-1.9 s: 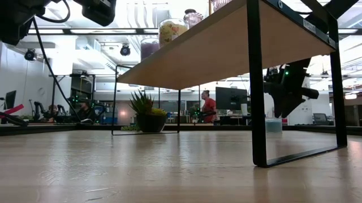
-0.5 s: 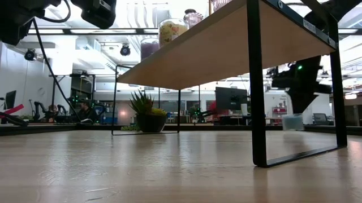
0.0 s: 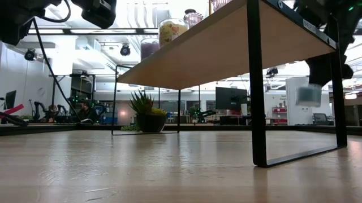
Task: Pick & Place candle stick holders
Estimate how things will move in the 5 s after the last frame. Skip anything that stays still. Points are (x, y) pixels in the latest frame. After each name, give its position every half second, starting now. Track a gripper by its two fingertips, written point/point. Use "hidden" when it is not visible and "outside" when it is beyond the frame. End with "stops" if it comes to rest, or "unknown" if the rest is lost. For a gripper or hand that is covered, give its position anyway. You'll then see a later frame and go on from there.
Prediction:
light blue glass candle holder: (309, 95) (316, 59) (305, 29) (295, 1) hidden (228, 1) (229, 1) (223, 2) (223, 2) stops
robot's right gripper: (307, 97)/(307, 97) (313, 61)/(313, 61) (304, 28)/(304, 28) outside outside outside (230, 7)/(230, 7) (225, 14)/(225, 14) (220, 13)/(220, 15) outside/(232, 1) (252, 4)/(252, 5)

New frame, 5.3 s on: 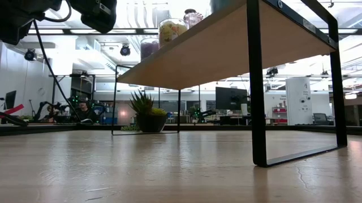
light blue glass candle holder: (226, 2) (218, 5) (214, 7) stops
robot's left gripper: outside outside outside outside outside outside outside outside (94, 28)/(79, 12) (84, 26)/(69, 11) (86, 31)/(72, 16)
robot's right gripper: (249, 7)/(249, 7) (235, 5)/(235, 5) outside outside outside outside outside outside/(310, 5) outside/(313, 11) (312, 6)/(299, 24) (323, 21)/(302, 35)

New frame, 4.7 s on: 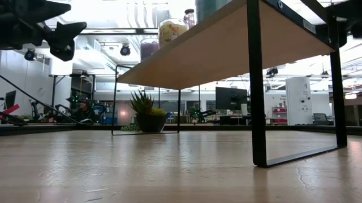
robot's left gripper: (86, 30)/(72, 15) (86, 31)/(72, 16) (86, 31)/(72, 17) (86, 32)/(72, 17) (86, 33)/(72, 18) (86, 33)/(72, 18) (86, 33)/(72, 18) (86, 36)/(72, 22) stops
robot's right gripper: (316, 15)/(300, 31) (326, 15)/(304, 31) (328, 30)/(304, 44) (360, 15)/(317, 32) (326, 44)/(302, 53) (340, 37)/(308, 50) (359, 20)/(316, 35) outside/(318, 23) (345, 19)/(308, 30) (303, 44)/(284, 45) (301, 40)/(280, 52)

